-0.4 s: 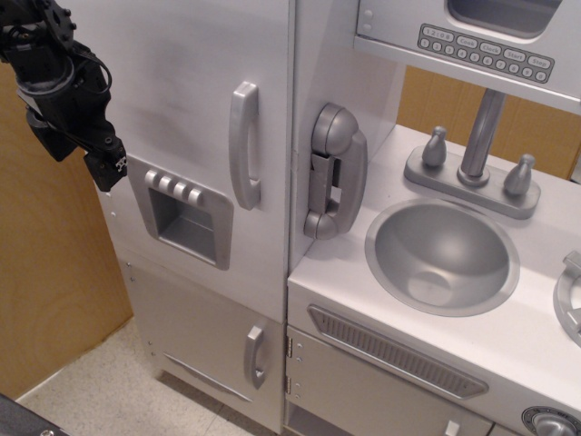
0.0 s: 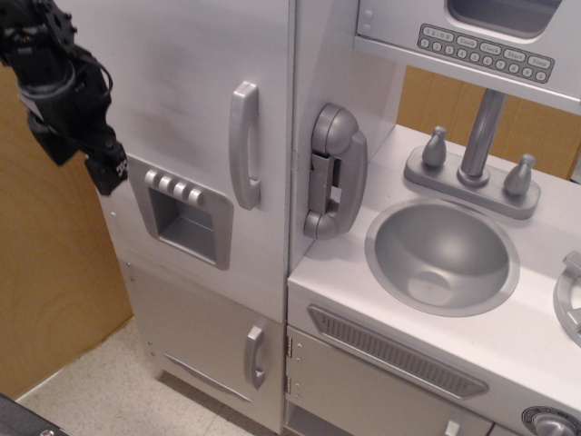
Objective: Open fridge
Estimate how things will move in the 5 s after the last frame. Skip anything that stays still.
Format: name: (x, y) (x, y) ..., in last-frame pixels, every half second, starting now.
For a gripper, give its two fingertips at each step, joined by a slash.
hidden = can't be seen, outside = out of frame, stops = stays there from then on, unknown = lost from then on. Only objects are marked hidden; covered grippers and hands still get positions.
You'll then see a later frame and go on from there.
silver fridge door with ice dispenser: (186, 149) (186, 149) (186, 149) (186, 149) (186, 149) (186, 149) (175, 159) (162, 180) (155, 190) (150, 197) (149, 198)
black robot gripper: (59, 164)/(105, 194) (117, 166)/(164, 198) (174, 167)/(223, 201) (203, 163)/(246, 192) (213, 156)/(247, 175) (222, 148)/(247, 158) (193, 161)/(217, 173) (118, 168)/(161, 194) (111, 221)/(161, 257) (126, 288)/(178, 330) (219, 295)/(272, 339)

